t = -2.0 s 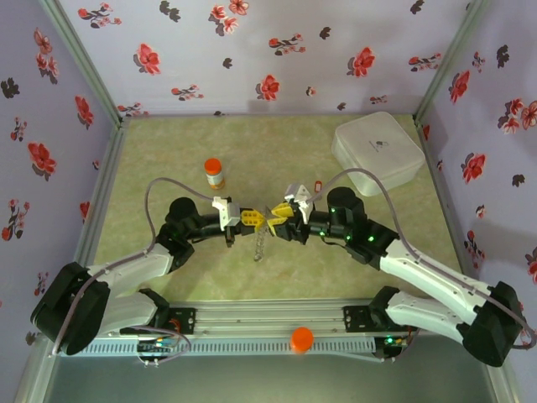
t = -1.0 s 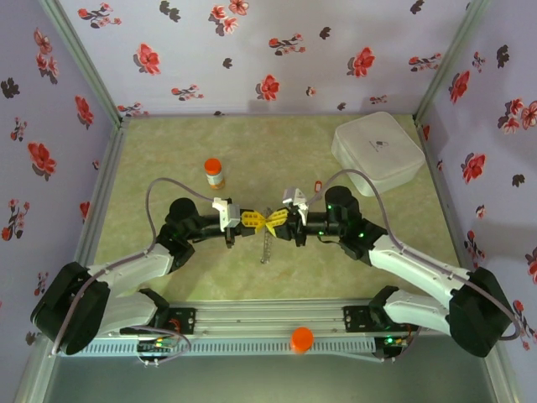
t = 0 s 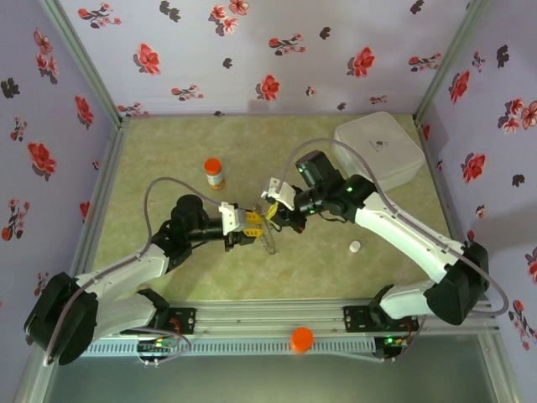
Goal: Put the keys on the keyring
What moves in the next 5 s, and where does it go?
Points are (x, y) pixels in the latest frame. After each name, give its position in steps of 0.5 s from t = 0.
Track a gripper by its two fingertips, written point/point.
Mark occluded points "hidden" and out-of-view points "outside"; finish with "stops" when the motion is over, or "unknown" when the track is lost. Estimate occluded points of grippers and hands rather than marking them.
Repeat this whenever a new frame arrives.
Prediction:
robot's right gripper: (269, 218)/(269, 218) (270, 228)/(270, 228) (269, 231)/(270, 222) (273, 232)/(275, 222) (272, 226)/(274, 219) stops

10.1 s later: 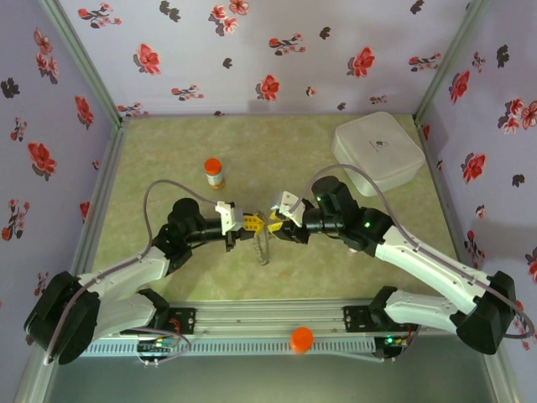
robot's right gripper: (270, 227)/(272, 218) (268, 226)/(269, 222) (267, 226)/(267, 224) (267, 227)/(267, 226) (266, 231)/(266, 230) (270, 232)/(273, 223) (273, 232)/(275, 228) (275, 228)/(275, 227) (275, 229)/(276, 225) stops

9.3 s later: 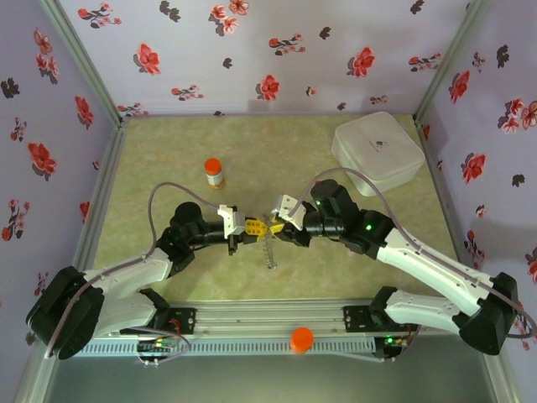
robot's right gripper: (272, 229)/(274, 222) (269, 229)/(270, 227) (273, 229)/(273, 229) (270, 232)/(270, 231) (272, 232)/(273, 226) (277, 235)/(279, 230) (271, 233)/(272, 228) (279, 238)/(282, 230) (277, 240)/(281, 228) (271, 236)/(273, 229) (269, 235)/(271, 229)

